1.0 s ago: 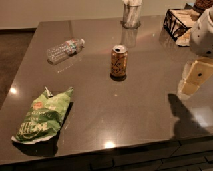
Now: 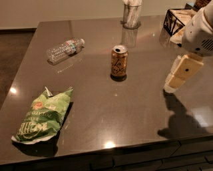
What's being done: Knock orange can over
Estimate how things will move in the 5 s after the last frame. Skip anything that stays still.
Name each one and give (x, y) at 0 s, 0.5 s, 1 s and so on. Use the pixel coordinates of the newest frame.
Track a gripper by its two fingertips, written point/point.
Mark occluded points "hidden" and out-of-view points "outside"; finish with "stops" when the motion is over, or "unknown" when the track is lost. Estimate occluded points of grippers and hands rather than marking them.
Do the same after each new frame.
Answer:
orange soda can: (119, 61) (119, 61) (119, 61) (119, 61) (119, 61) (119, 62) (118, 62) (120, 62) (126, 60) (132, 64) (133, 66)
robot gripper: (169, 90)/(176, 61) (153, 84)/(162, 58) (140, 77)/(150, 55) (129, 71)/(139, 52) (120, 71)/(129, 52) (114, 71)/(123, 53) (112, 67)/(119, 54) (113, 64)/(118, 54) (119, 63)/(122, 53) (125, 68)/(126, 57) (126, 71)/(127, 60)

